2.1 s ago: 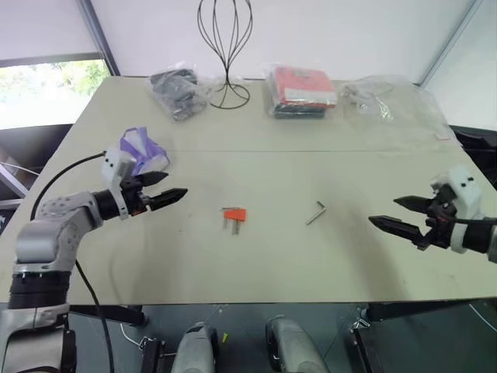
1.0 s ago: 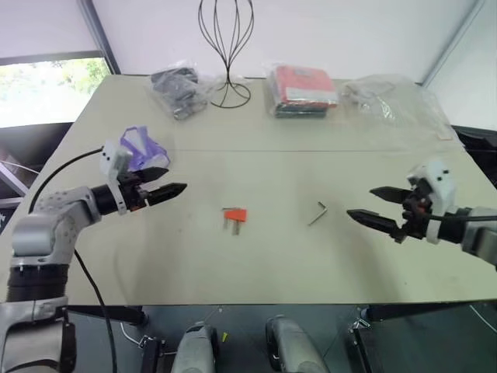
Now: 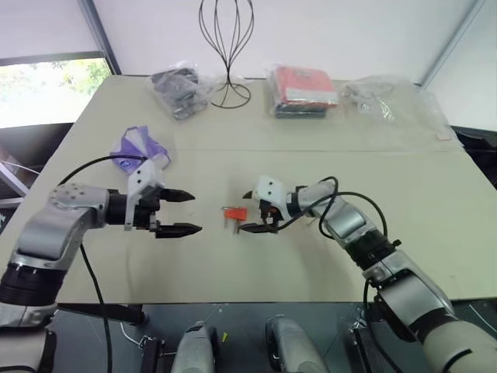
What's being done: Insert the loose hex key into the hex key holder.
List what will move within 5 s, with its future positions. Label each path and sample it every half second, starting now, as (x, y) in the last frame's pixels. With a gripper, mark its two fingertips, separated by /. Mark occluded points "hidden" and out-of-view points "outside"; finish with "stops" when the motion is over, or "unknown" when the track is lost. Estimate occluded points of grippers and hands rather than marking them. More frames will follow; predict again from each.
orange hex key holder: (235, 216) (235, 210) (248, 176) (244, 129) (245, 127) (248, 139) (247, 141) (246, 141) (241, 144) (236, 150) (245, 164)
left gripper: (203, 228)/(196, 198) (208, 221)/(197, 191) (212, 193)/(200, 168) (237, 134)/(225, 116) (253, 139)/(241, 121) (253, 142)/(248, 127) (255, 142)/(249, 135) (258, 147)/(250, 140) (254, 149)/(246, 143) (250, 156)/(243, 150) (258, 169)/(251, 164)
right gripper: (238, 227)/(242, 197) (240, 216)/(242, 203) (254, 178)/(255, 171) (253, 118)/(254, 137) (255, 116)/(255, 136) (256, 128)/(259, 147) (256, 130)/(258, 148) (255, 130)/(256, 148) (267, 138)/(268, 164) (288, 158)/(293, 188) (296, 183)/(316, 196)

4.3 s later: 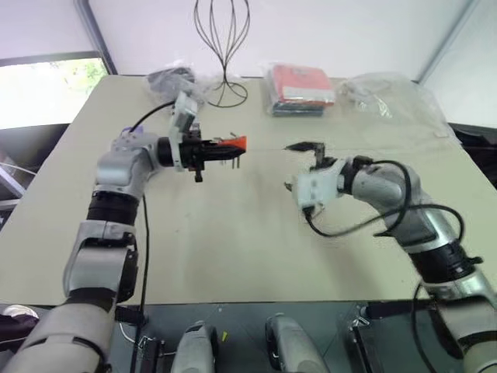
orange hex key holder: (233, 145) (242, 158) (250, 172) (255, 179) (254, 178) (252, 178) (254, 179) (253, 178) (251, 177) stops
silver hex key: (318, 214) (319, 213) (320, 212) (318, 211) (306, 206) (294, 201) (292, 202) (291, 202) (291, 202) (320, 199) (341, 218)
left gripper: (246, 151)/(239, 145) (255, 164)/(248, 158) (263, 177)/(256, 172) (268, 183)/(261, 179) (267, 183)/(260, 178) (266, 183)/(259, 178) (267, 183)/(260, 179) (265, 182)/(258, 177) (263, 181)/(256, 177) (257, 181)/(250, 177) (261, 181)/(254, 176)
right gripper: (284, 148)/(284, 184) (293, 173)/(307, 193) (302, 198)/(330, 202) (311, 207)/(332, 203) (311, 203)/(323, 195) (311, 199)/(314, 186) (296, 197)/(304, 176) (284, 201)/(290, 181) (287, 208)/(288, 197) (315, 201)/(319, 203) (324, 207)/(343, 219)

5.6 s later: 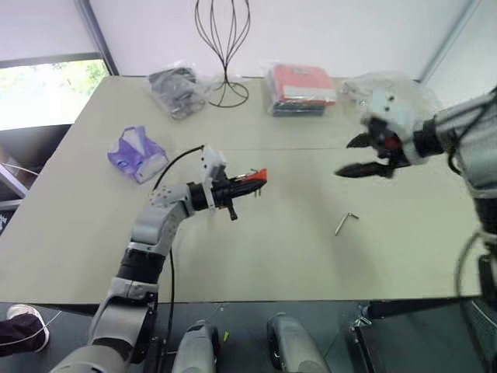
orange hex key holder: (255, 178) (261, 178) (261, 179) (262, 180) (261, 182) (260, 184) (260, 184) (259, 184) (256, 171) (253, 149) (255, 130)
silver hex key: (345, 222) (345, 222) (345, 222) (345, 222) (345, 221) (346, 219) (342, 217) (342, 217) (331, 178) (314, 113) (297, 88)
left gripper: (267, 181)/(260, 177) (274, 182)/(267, 178) (274, 182)/(267, 178) (275, 183)/(268, 179) (274, 184)/(267, 181) (273, 186)/(266, 182) (273, 186)/(266, 183) (271, 186)/(264, 183) (269, 174)/(262, 170) (266, 154)/(259, 148) (269, 135)/(261, 129)
right gripper: (335, 173)/(346, 147) (321, 190)/(343, 177) (318, 211)/(345, 202) (314, 227)/(345, 221) (321, 222)/(349, 216) (329, 217)/(353, 212) (336, 213)/(348, 211) (338, 214)/(344, 212) (327, 175)/(334, 173) (309, 108)/(316, 107) (293, 81)/(299, 80)

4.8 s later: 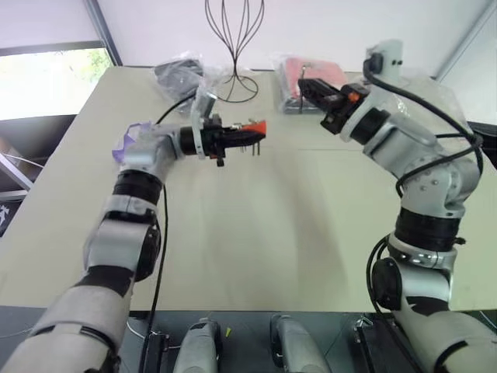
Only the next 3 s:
orange hex key holder: (252, 131) (258, 129) (264, 127) (264, 127) (264, 127) (246, 151) (227, 183)
silver hex key: (302, 88) (289, 89) (276, 91) (276, 94) (276, 116) (256, 155) (236, 188)
left gripper: (266, 136)/(259, 130) (272, 134)/(264, 128) (277, 132)/(269, 127) (277, 133)/(269, 127) (276, 132)/(269, 127) (257, 155)/(251, 150) (238, 185)/(232, 181)
right gripper: (298, 81)/(304, 80) (285, 82)/(292, 81) (273, 83)/(279, 82) (273, 86)/(279, 85) (265, 99)/(284, 94) (265, 140)/(292, 121) (258, 179)/(280, 148)

